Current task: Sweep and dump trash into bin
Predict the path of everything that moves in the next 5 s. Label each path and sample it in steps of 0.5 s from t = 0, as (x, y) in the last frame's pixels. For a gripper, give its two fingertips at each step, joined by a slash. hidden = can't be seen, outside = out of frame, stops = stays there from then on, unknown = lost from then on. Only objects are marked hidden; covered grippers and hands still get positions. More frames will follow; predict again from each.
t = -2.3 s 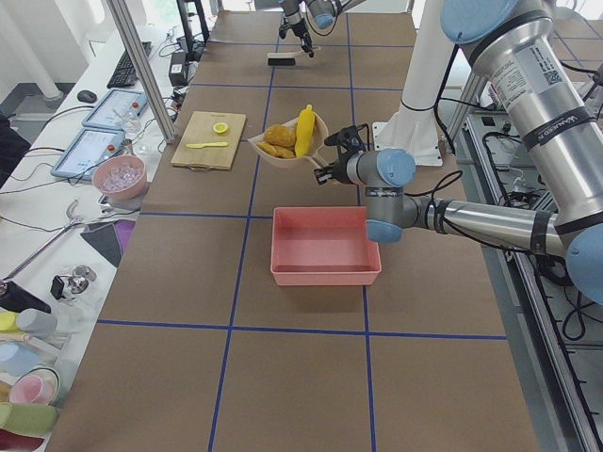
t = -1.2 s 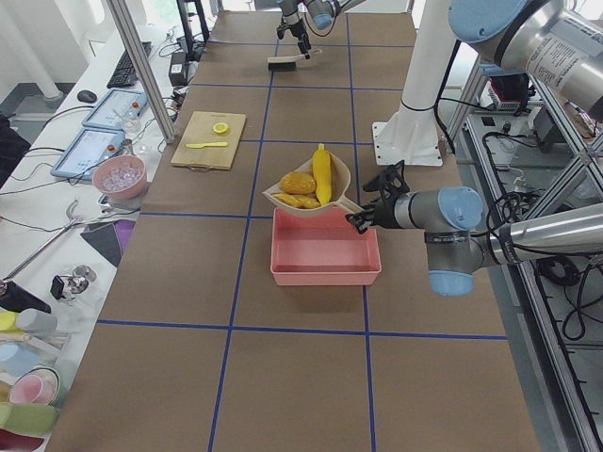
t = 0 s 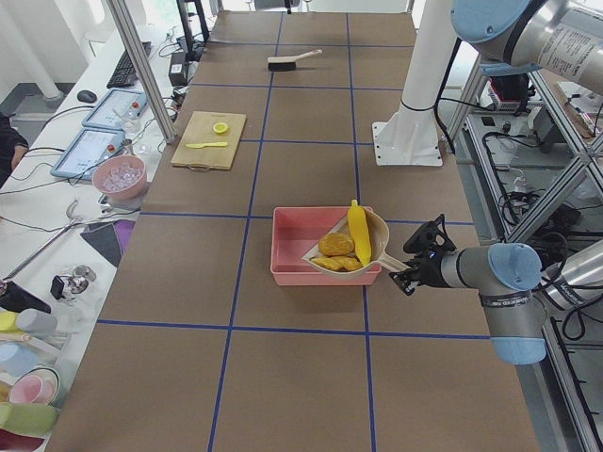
beige dustpan: (352, 247) (354, 251) (355, 254) (359, 253) (365, 254) (370, 255) (369, 254) (362, 251) (354, 248) (329, 225) (306, 205)
yellow corn cob: (359, 233) (360, 238) (361, 240) (359, 240) (346, 243) (334, 245) (328, 247) stops
brown potato: (335, 244) (338, 250) (340, 254) (339, 250) (329, 243) (319, 235) (314, 231) (313, 231) (313, 231) hidden hidden
robot's left gripper: (390, 275)/(398, 266) (389, 279)/(396, 271) (392, 279)/(399, 270) (396, 272)/(403, 263) (404, 264)/(411, 255) (408, 266)/(414, 258) (412, 274)/(418, 265) (412, 276)/(418, 267) (397, 267)/(403, 258) (372, 251)/(379, 243) (337, 228)/(344, 220)

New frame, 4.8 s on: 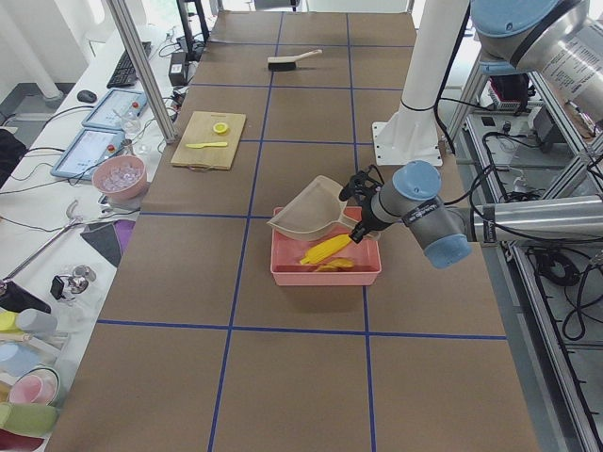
beige dustpan: (314, 211) (295, 195) (276, 179) (273, 169) (269, 164) (263, 159) (280, 156) (301, 155) (307, 166) (312, 175) (312, 175)
robot's left gripper: (353, 238)/(360, 230) (317, 215)/(324, 207) (302, 194)/(309, 188) (296, 189)/(306, 186) (272, 179)/(281, 178) (271, 176)/(281, 175) (290, 168)/(299, 168) (302, 173)/(311, 172) (306, 185)/(315, 185) (303, 190)/(316, 191) (295, 188)/(319, 189)

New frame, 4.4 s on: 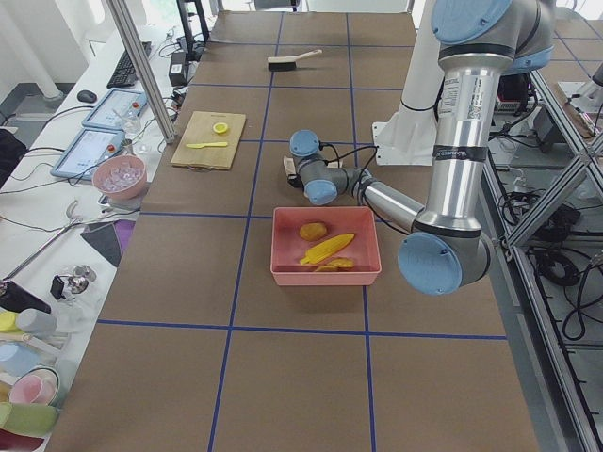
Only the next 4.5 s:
robot's left gripper: (305, 190)/(315, 190) (297, 189)/(320, 190) (284, 183)/(309, 183) (248, 185)/(274, 176) (220, 213)/(239, 195) (226, 251)/(236, 225) (266, 305)/(263, 271) (285, 330)/(281, 295) stops

